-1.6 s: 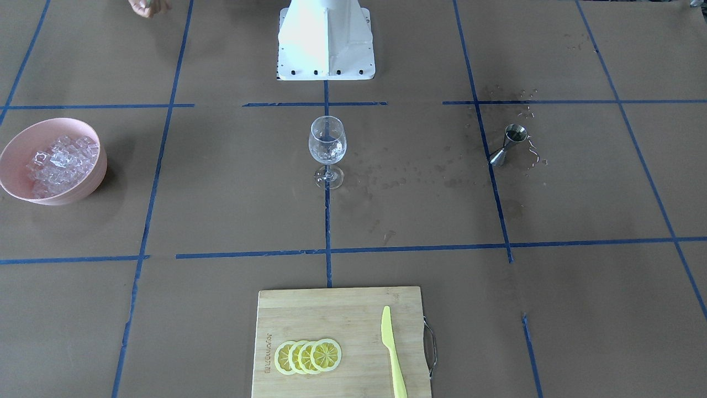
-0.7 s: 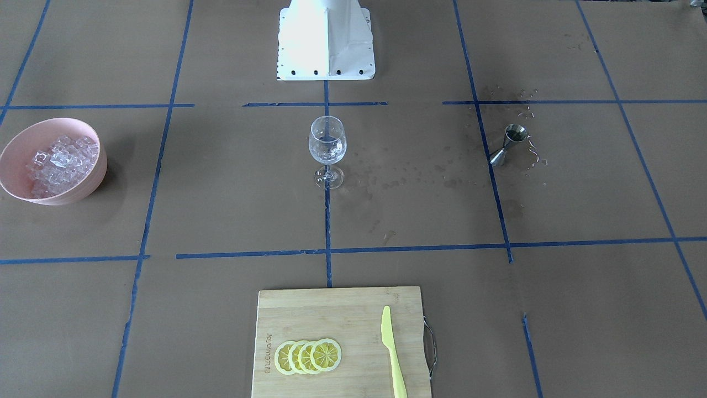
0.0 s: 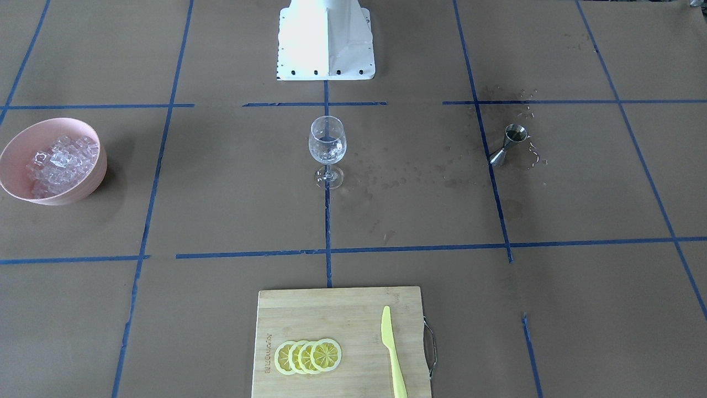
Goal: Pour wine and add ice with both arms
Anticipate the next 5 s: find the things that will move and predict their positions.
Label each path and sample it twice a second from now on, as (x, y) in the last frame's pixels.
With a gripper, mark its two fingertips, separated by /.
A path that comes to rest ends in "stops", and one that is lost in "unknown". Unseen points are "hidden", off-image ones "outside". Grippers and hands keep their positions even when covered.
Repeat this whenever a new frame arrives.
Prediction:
robot's left gripper: outside outside outside/(664, 122) (648, 148)/(600, 129) (578, 151)/(536, 136) (546, 141)/(507, 129) (534, 139)/(496, 130) (522, 150)/(486, 143) (518, 155)/(490, 150) stops

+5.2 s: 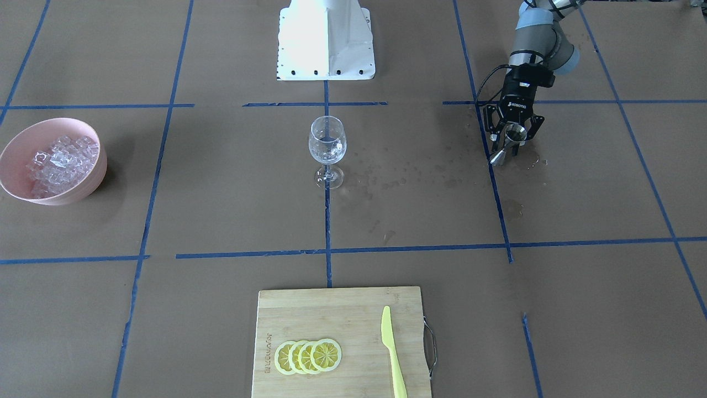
steel jigger: (508, 144) (508, 144) (508, 144) (508, 143) (509, 142) (505, 139) (493, 133) (468, 127) (431, 122) (405, 118) (383, 118)
robot's left gripper: (514, 155)/(496, 152) (515, 155)/(498, 152) (515, 155)/(498, 152) (514, 155)/(499, 152) (511, 155)/(501, 153) (509, 151)/(501, 149) (503, 144)/(494, 142) (467, 140)/(458, 138) (429, 137)/(419, 134) (398, 131)/(389, 129) (373, 131)/(364, 130)

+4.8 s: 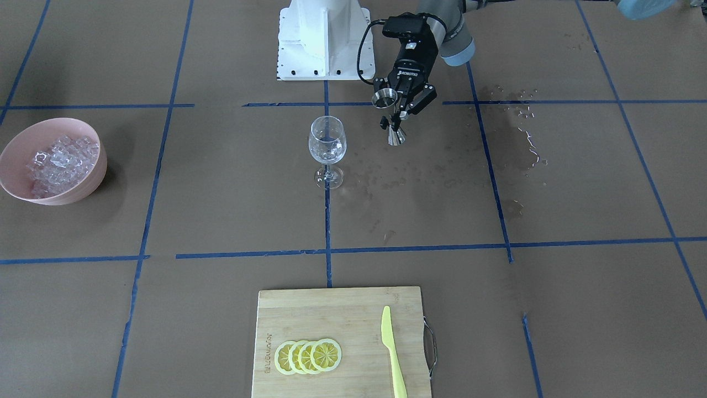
steel jigger: (390, 116) (374, 121) (363, 126) (361, 127) (365, 128) (369, 128) (367, 127) (366, 126) (360, 128) (375, 127) (396, 126)
robot's left gripper: (379, 130)/(370, 128) (372, 135)/(364, 135) (369, 140)/(361, 140) (366, 140)/(360, 141) (370, 139)/(365, 142) (374, 138)/(370, 142) (372, 136)/(370, 140) (370, 135)/(369, 139) (364, 137)/(364, 141) (361, 128)/(360, 133) (369, 117)/(366, 122)

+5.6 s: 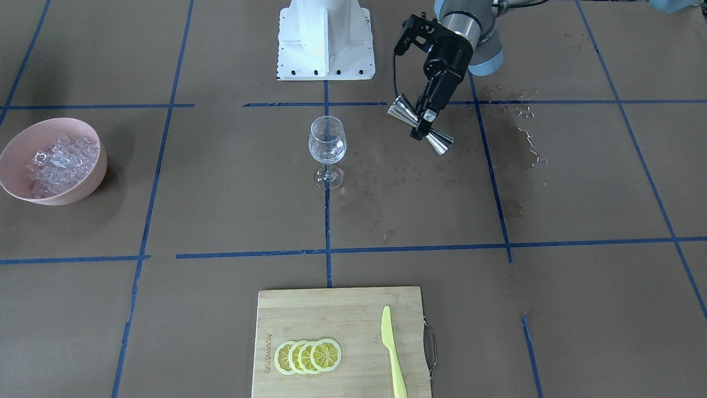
steel jigger: (421, 125) (467, 130) (514, 135) (549, 140) (549, 146) (530, 143) (521, 141) (515, 139) (508, 136) stops
robot's left gripper: (421, 134)/(416, 138) (489, 143)/(482, 143) (530, 142)/(520, 139) (545, 155)/(537, 151) (543, 160)/(534, 156) (525, 157)/(516, 154) (515, 153)/(507, 150) (509, 151)/(501, 148) (505, 150)/(497, 147) (506, 150)/(488, 143) (517, 145)/(483, 131)

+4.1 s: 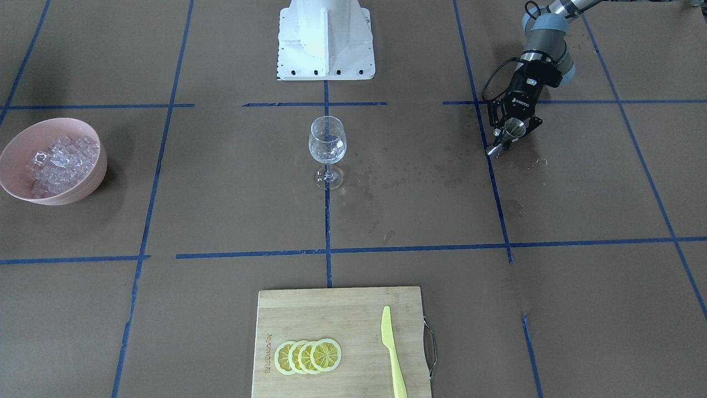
robot's left gripper: (504, 150)/(497, 146) (510, 150)/(485, 140) (518, 143)/(483, 129) (526, 135)/(489, 120) (546, 135)/(505, 120) (602, 169)/(553, 154) outside/(645, 194) outside outside outside outside

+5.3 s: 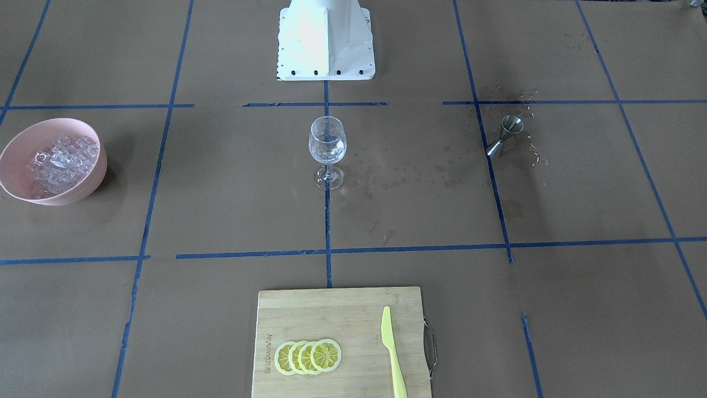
clear ice cube: (60, 159) (60, 159) (60, 159) (60, 159) (60, 159) (60, 157) (62, 152) (132, 136) (203, 120) (273, 116) (331, 124)
robot's right gripper: outside (36, 140)/outside (62, 151)/(19, 157) (72, 156)/(43, 160) (76, 157)/(51, 160) (73, 158)/(60, 159) (75, 148)/(62, 151) (106, 140)/(91, 143) (194, 113)/(179, 115) (294, 116)/(279, 117) (345, 120)/(331, 121)

